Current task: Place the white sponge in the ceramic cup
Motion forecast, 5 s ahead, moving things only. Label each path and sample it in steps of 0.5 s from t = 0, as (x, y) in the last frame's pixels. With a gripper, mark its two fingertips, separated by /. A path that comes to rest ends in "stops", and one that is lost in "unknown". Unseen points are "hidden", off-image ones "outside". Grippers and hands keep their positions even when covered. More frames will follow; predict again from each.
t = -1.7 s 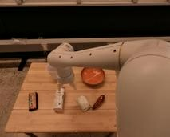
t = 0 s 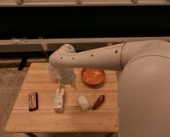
robot's right gripper: (59, 89)/(76, 88) (65, 92)/(81, 92) (71, 98)/(86, 99) (75, 100)/(90, 102) (77, 101)/(91, 103) (78, 101)/(88, 102) (82, 99)/(84, 100) (80, 92)/(81, 92) (75, 88)/(82, 88) (71, 96)/(88, 97) (71, 98)/(89, 99)

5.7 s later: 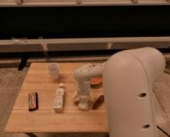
white sponge: (83, 103) (83, 103) (83, 101) (83, 98) (80, 88) (76, 77) (73, 73) (71, 71) (68, 68) (65, 66) (62, 64)
robot's right gripper: (73, 99)/(90, 99) (77, 100)/(89, 100) (82, 100)/(84, 99) (83, 97)/(84, 97) (81, 86)/(82, 86) (76, 76)/(78, 76) (75, 70)/(76, 70) (70, 67)/(72, 67) (65, 64)/(66, 64) (62, 63)/(63, 63) (60, 63)/(61, 63)

